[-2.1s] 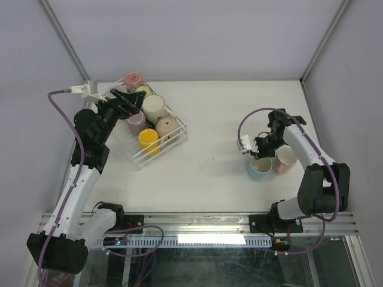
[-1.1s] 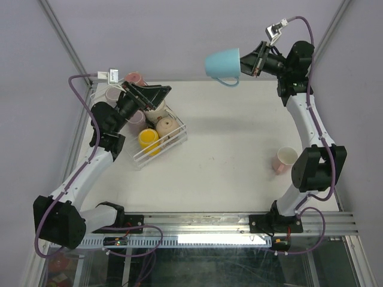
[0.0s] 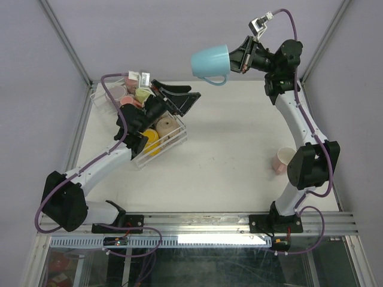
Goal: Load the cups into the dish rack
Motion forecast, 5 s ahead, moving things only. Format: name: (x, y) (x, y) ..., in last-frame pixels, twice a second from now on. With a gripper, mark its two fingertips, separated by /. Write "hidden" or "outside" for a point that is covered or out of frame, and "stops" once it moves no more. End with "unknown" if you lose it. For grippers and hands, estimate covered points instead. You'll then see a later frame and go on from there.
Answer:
light blue mug: (211, 63) (209, 65) (209, 65) (203, 68) (182, 69) (141, 80) (118, 95) (113, 102) hidden hidden hidden
robot's left gripper: (191, 86)/(199, 93) (210, 82)/(216, 87) (219, 79)/(220, 81) (217, 79)/(217, 80) (192, 83)/(193, 84) (149, 91)/(151, 90) (121, 110)/(122, 109) (116, 112)/(118, 111) stops
robot's right gripper: (215, 61)/(215, 61) (213, 64)/(213, 64) (213, 65)/(213, 65) (213, 65)/(213, 65) (215, 66)/(213, 66) (224, 70)/(225, 71) (223, 81)/(227, 79) (225, 82)/(231, 79) (226, 82)/(232, 80) stops

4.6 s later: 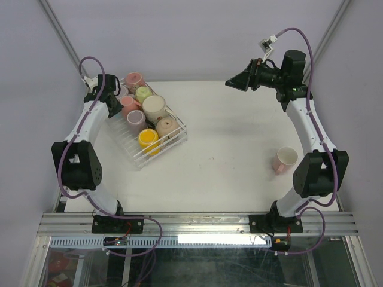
robot's left gripper: (114, 113)/(115, 112) (115, 115)/(116, 114) (116, 122)/(117, 121) (118, 125)/(120, 124) (120, 130)/(125, 127) (113, 125)/(121, 119) (99, 115)/(117, 102) (104, 103)/(122, 92) (117, 100)/(130, 92) (125, 97)/(135, 90) (126, 97)/(136, 91)
robot's right gripper: (226, 82)/(233, 80) (226, 84)/(233, 82) (226, 85)/(232, 84) (227, 85)/(233, 83) (227, 86)/(233, 84) (227, 93)/(233, 88) (238, 117)/(248, 96) (244, 131)/(255, 114) (246, 127)/(260, 113) (262, 124)/(280, 114) (281, 127)/(298, 119)

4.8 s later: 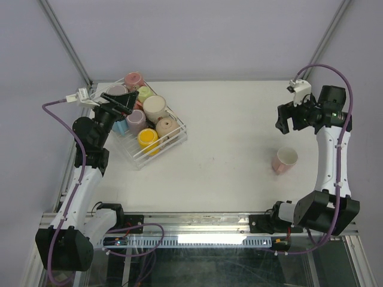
tall pink mug with lettering: (285, 160) (285, 160) (285, 160) (283, 156) (261, 122) (235, 80) (219, 53) (209, 46) (201, 50) stops
robot's left gripper: (126, 97)/(136, 91) (127, 98)/(136, 91) (126, 98)/(136, 92) (126, 101)/(136, 94) (133, 99)/(140, 92) (144, 91)/(145, 84) (164, 83)/(164, 82) (179, 79)/(177, 80) (201, 72)/(199, 72) (217, 70)/(214, 69) (216, 70)/(215, 70)
robot's right gripper: (277, 125)/(294, 117) (286, 134)/(302, 126) (289, 147)/(301, 142) (291, 152)/(291, 152) (276, 122)/(277, 121) (243, 66)/(244, 65) (228, 39)/(229, 38) (218, 32)/(219, 31) (210, 35)/(210, 33) (207, 38)/(208, 36) (208, 43)/(211, 32)

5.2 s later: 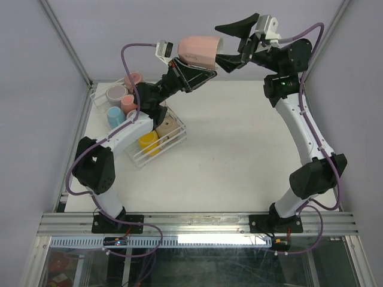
tall pink mug with lettering: (200, 52) (183, 48) (165, 47) (154, 54) (141, 74) (119, 94) (120, 112) (126, 128) (128, 132) (128, 136) (130, 138)
robot's left gripper: (216, 71)/(215, 71) (202, 68)/(202, 68) (184, 64)/(184, 65) (173, 69)/(173, 69) (151, 93)/(153, 93) (123, 110)/(125, 109) (125, 126)/(127, 125) (132, 139)/(134, 138) (132, 142)/(134, 141) (132, 145)/(134, 144) (133, 148)/(135, 147)
robot's right gripper: (206, 53)/(215, 28) (211, 61)/(221, 30) (216, 67)/(230, 37) (223, 77)/(238, 53) (224, 95)/(237, 75) (223, 100)/(236, 81) stops

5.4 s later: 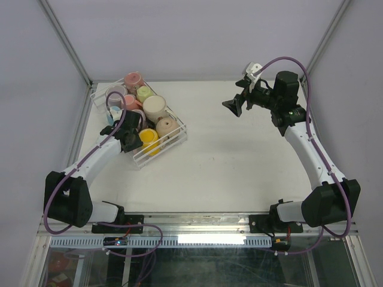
robot's left gripper: (132, 148)/(137, 146) (132, 144)/(135, 143) (135, 144)/(137, 143) (135, 142)/(137, 141) (134, 142)/(136, 141) (134, 140)/(136, 139) (133, 139)/(134, 138) (133, 140)/(135, 140) (127, 144)/(132, 141) (109, 130)/(124, 122) (92, 75)/(110, 65)
robot's right gripper: (223, 102)/(235, 84) (223, 102)/(235, 84) (223, 104)/(235, 86) (223, 104)/(235, 86) (222, 106)/(234, 88) (222, 107)/(234, 90) (222, 108)/(234, 90) (222, 108)/(234, 90) (222, 108)/(234, 91) (222, 111)/(234, 93) (228, 79)/(246, 69)

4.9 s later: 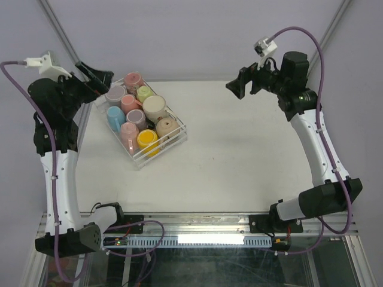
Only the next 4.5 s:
robot's left gripper: (93, 82)/(111, 72) (85, 39)/(101, 32) (83, 29)/(98, 25) (84, 32)/(100, 28) (85, 33)/(101, 29) (88, 38)/(104, 33) (89, 39)/(104, 33) stops
robot's right gripper: (227, 85)/(243, 73) (238, 42)/(261, 38) (243, 34)/(266, 31) (246, 35)/(270, 34) (248, 36)/(272, 35) (250, 40)/(273, 40) (252, 40)/(275, 40) (254, 39)/(277, 39) stops

